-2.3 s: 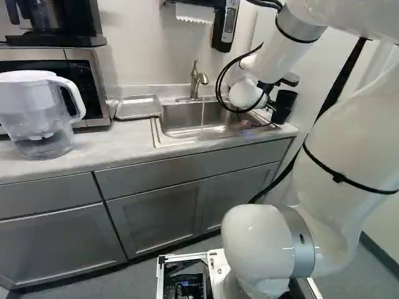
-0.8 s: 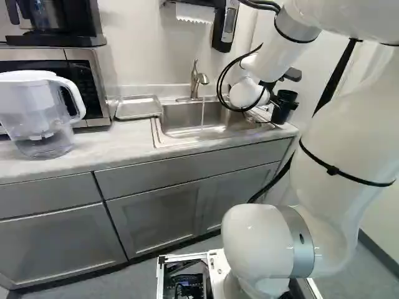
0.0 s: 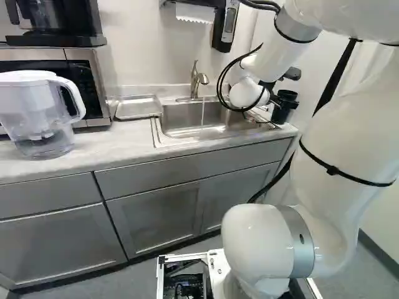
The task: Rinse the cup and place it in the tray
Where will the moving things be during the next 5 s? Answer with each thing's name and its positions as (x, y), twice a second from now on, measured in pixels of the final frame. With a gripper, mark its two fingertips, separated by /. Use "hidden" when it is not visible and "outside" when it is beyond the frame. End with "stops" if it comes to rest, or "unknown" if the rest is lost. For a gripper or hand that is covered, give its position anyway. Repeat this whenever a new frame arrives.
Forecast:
dark cup: (283, 107) (283, 107) (283, 107) (283, 107) (283, 107) (283, 107) (283, 107) (285, 108) (287, 104) (287, 97) (284, 90)
robot gripper: (278, 97)/(298, 104) (281, 95)/(302, 102) (279, 99)/(300, 105) (277, 102)/(300, 109) (279, 102)/(302, 108) (279, 102)/(302, 108) (279, 101)/(300, 107) (281, 102)/(298, 107) (284, 99)/(298, 103) (284, 92)/(298, 97) (280, 86)/(295, 90)

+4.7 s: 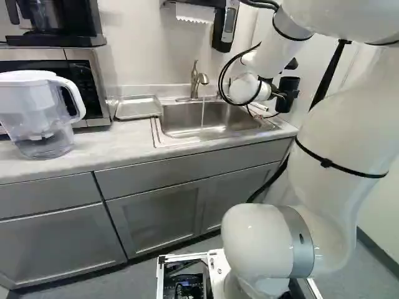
dark cup: (286, 95) (281, 88) (274, 83) (266, 82) (259, 82) (250, 82) (240, 83) (237, 84) (235, 86) (234, 88) (233, 89)
robot gripper: (283, 90)/(297, 94) (277, 84)/(292, 87) (269, 78)/(284, 81) (260, 78)/(276, 80) (252, 77)/(268, 79) (243, 78)/(259, 79) (233, 79)/(249, 79) (229, 81)/(245, 81) (227, 83)/(243, 83) (225, 85)/(242, 85) (225, 87)/(241, 86)

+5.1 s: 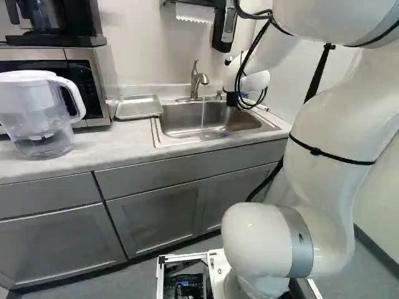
dark cup: (233, 89) (231, 92) (227, 97) (222, 103) (217, 105) (210, 105) (206, 105) (203, 105) stops
robot gripper: (224, 87)/(241, 87) (222, 90)/(239, 90) (218, 95)/(235, 95) (214, 100)/(231, 100) (208, 103)/(225, 102) (202, 103)/(219, 103) (197, 104)/(215, 103) (194, 103)/(211, 103) stops

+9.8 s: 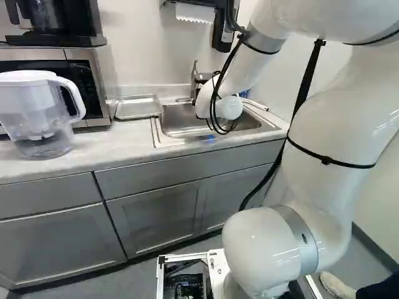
dark cup: (203, 103) (203, 103) (203, 103) (203, 103) (198, 104) (190, 103) (184, 99) (179, 94) (172, 88) (170, 87) (169, 88)
robot gripper: (194, 101)/(212, 100) (194, 101)/(212, 100) (194, 101)/(212, 100) (193, 101)/(211, 100) (189, 102)/(207, 101) (180, 102)/(199, 101) (174, 98)/(192, 98) (169, 93)/(187, 92) (162, 87)/(181, 86) (161, 84)/(179, 87) (160, 82)/(178, 89)

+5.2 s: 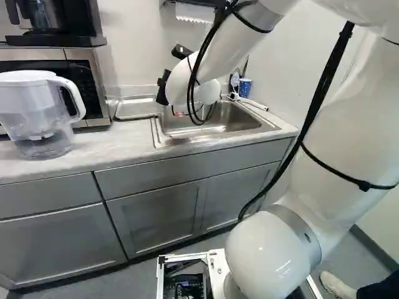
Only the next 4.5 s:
robot gripper: (160, 82)/(178, 90) (161, 79)/(175, 93) (163, 77)/(172, 94) (164, 76)/(169, 94) (166, 75)/(166, 95) (168, 75)/(164, 94) stops

